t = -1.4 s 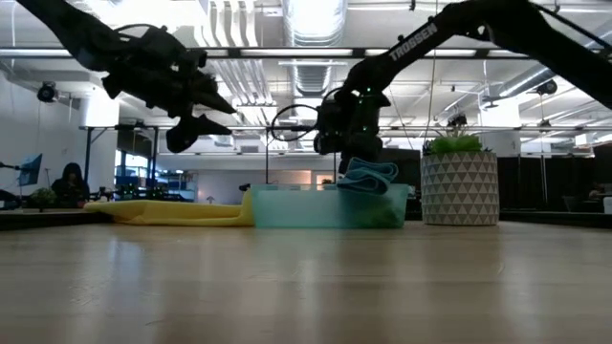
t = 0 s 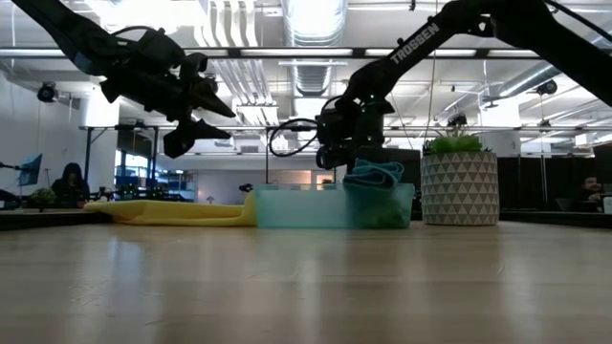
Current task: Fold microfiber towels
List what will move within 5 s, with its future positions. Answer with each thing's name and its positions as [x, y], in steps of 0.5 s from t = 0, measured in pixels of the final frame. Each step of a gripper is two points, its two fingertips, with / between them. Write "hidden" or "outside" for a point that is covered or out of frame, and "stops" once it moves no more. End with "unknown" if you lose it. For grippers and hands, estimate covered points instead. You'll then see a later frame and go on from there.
blue microfiber towel: [373, 181] [374, 180] [374, 178] [375, 178] [375, 178] [375, 178] [374, 179] [375, 181] [378, 195] [379, 205] [379, 205]
robot's right gripper: [365, 213]/[363, 216] [361, 191]/[361, 192] [364, 184]/[363, 186] [369, 194]/[368, 197] [369, 193]/[369, 195] [371, 195]/[371, 196] [374, 179]/[374, 179] [375, 199]/[375, 199] [373, 189]/[373, 189] [372, 197]/[372, 197] [367, 172]/[368, 174]

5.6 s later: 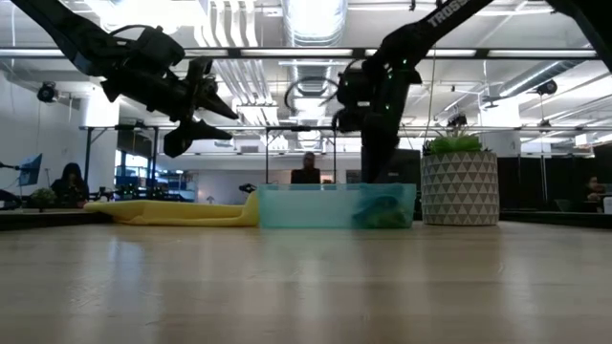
yellow microfiber towel: [176, 212] [176, 212] [176, 212] [176, 212] [176, 212] [176, 212] [176, 212] [176, 212] [176, 212] [178, 205] [186, 169]
robot's left gripper: [231, 137]/[237, 120] [231, 137]/[238, 121] [231, 137]/[238, 120] [232, 135]/[239, 119] [233, 133]/[239, 116] [216, 159]/[224, 148] [202, 169]/[210, 167] [141, 182]/[153, 182] [148, 199]/[152, 198] [143, 216]/[146, 215] [161, 162]/[161, 162]
robot's right gripper: [368, 184]/[368, 184] [369, 185]/[369, 185] [386, 192]/[386, 192] [376, 200]/[376, 200] [380, 104]/[380, 104] [423, 73]/[423, 73] [426, 51]/[426, 51] [419, 46]/[419, 46] [413, 43]/[413, 43] [412, 43]/[412, 43] [407, 27]/[407, 27]

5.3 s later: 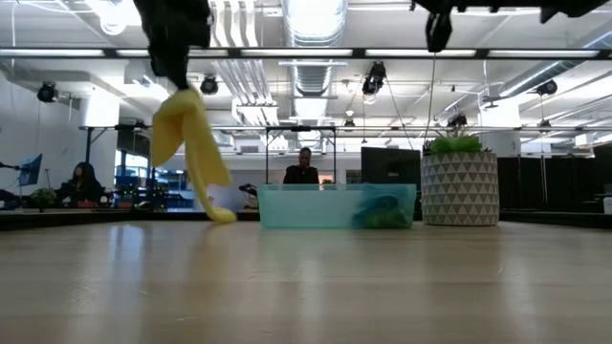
yellow microfiber towel: [191, 148] [294, 46] [308, 32] [321, 17] [336, 8] [350, 2] hidden hidden hidden [351, 62] [290, 170]
robot's left gripper: [184, 94]/[184, 94] outside outside outside outside outside outside outside outside [280, 9]/[280, 9] [248, 131]/[248, 123]
robot's right gripper: outside outside outside outside outside outside [326, 6]/outside outside outside outside [539, 72]/[539, 72]

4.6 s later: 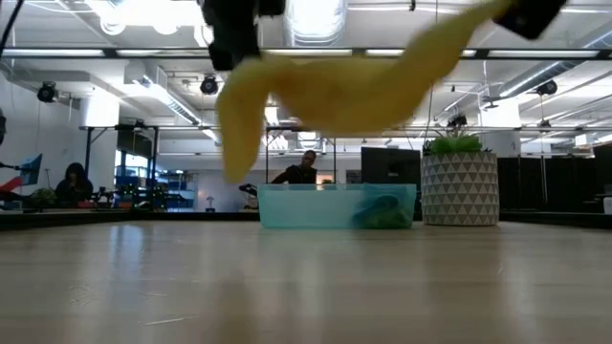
yellow microfiber towel: [344, 92] [277, 190] [263, 209] [263, 209] [263, 209] [264, 194] [274, 160] [257, 151] [252, 140] [262, 132] [265, 122]
robot's left gripper: [257, 61]/[257, 61] [247, 131]/[246, 115] [147, 109]/[142, 83] [133, 43]/[132, 1] outside outside [114, 10]/outside outside [250, 48]/[247, 14] [209, 91]/[206, 64] [185, 115]/[185, 109]
robot's right gripper: [515, 15]/[515, 15] [520, 53]/[520, 53] [364, 19]/[362, 26] [189, 64]/[194, 90] [151, 180]/[165, 193] [170, 199]/[171, 199] [209, 29]/[209, 29] outside outside outside outside

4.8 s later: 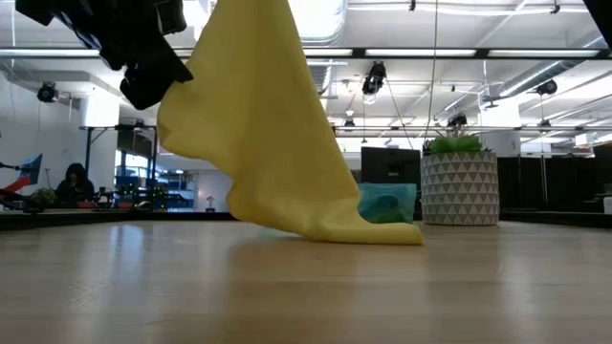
yellow microfiber towel: [267, 133] [262, 106] [257, 78] [270, 70] [312, 91] [352, 117] [381, 165] [406, 153] [390, 222] [378, 263] [378, 263]
robot's left gripper: [195, 101]/[192, 85] [179, 69]/[179, 69] outside outside outside outside [260, 67]/[260, 67] [252, 51]/[252, 51] [241, 64]/outside [238, 188]/[229, 155] [169, 152]/[125, 102]
robot's right gripper: outside outside outside outside outside outside [542, 102]/[542, 102] outside outside outside outside

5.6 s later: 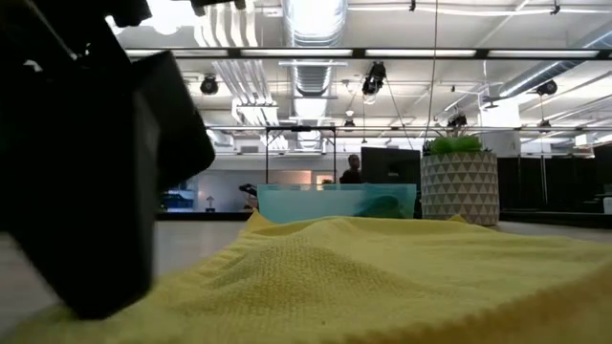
yellow microfiber towel: [378, 263] [378, 263] [375, 266] [363, 265] [361, 264] [370, 266] [382, 266] [397, 261] [373, 256] [355, 230] [337, 199]
robot's left gripper: [142, 273]/outside [230, 211]/[167, 134] [225, 328]/outside [166, 196]/[154, 201] [136, 147]/[136, 147] [158, 19]/[158, 19] [191, 31]/[187, 27] [251, 137]/[169, 48] [207, 283]/[80, 280] [174, 278]/[168, 281] outside
robot's right gripper: outside outside outside outside outside outside outside [591, 143]/[591, 143] [570, 161]/[570, 161] [572, 160]/[572, 160] outside

